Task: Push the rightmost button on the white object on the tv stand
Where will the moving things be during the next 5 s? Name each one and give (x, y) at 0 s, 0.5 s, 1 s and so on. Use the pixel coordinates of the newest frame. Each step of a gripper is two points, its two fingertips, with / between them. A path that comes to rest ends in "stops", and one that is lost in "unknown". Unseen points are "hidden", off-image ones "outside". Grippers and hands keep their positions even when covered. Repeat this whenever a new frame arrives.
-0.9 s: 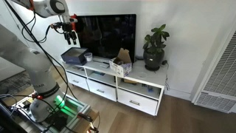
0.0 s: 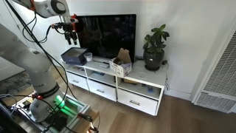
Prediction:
gripper: (76, 45)/(71, 45) (86, 49)/(81, 48) (91, 51)/(86, 49) (96, 54)/(91, 52) (96, 54)/(91, 52) (98, 56)/(94, 54) (102, 61)/(100, 60) (104, 62)/(104, 62) (105, 63)/(105, 63) (105, 64)/(105, 64) (106, 64)/(106, 64)

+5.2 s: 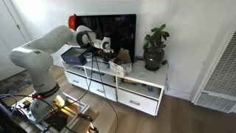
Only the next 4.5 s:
gripper: (107, 64)/(107, 64) (107, 65)/(107, 65) (107, 65)/(107, 65) (107, 65)/(107, 65) (107, 65)/(107, 65) (107, 65)/(107, 65) (107, 63)/(107, 63) (105, 59)/(104, 58) (105, 55)/(101, 54) (105, 55)/(100, 54)

